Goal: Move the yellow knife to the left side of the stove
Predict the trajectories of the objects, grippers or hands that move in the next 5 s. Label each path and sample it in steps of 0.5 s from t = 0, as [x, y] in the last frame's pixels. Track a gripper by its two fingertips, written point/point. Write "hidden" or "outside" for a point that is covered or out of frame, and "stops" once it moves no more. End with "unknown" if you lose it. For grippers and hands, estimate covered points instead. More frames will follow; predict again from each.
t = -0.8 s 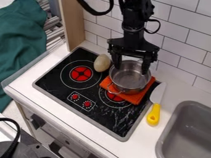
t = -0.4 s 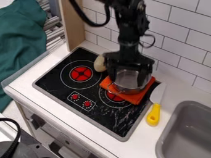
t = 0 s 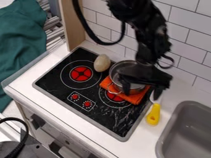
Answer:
yellow-handled toy knife: [156, 104] [156, 104] [156, 104] [159, 104] [160, 104] [135, 83] [109, 61] [74, 56] [60, 63] [58, 65] [57, 66]
black robot gripper: [127, 95]/[155, 100] [136, 105]/[163, 110] [144, 115]/[171, 119] [151, 112]/[167, 115] [153, 111]/[165, 114] [126, 89]/[138, 91] [100, 66]/[111, 69] [65, 61]/[73, 64] [50, 68]/[59, 71] [55, 62]/[69, 65] [59, 56]/[78, 59]

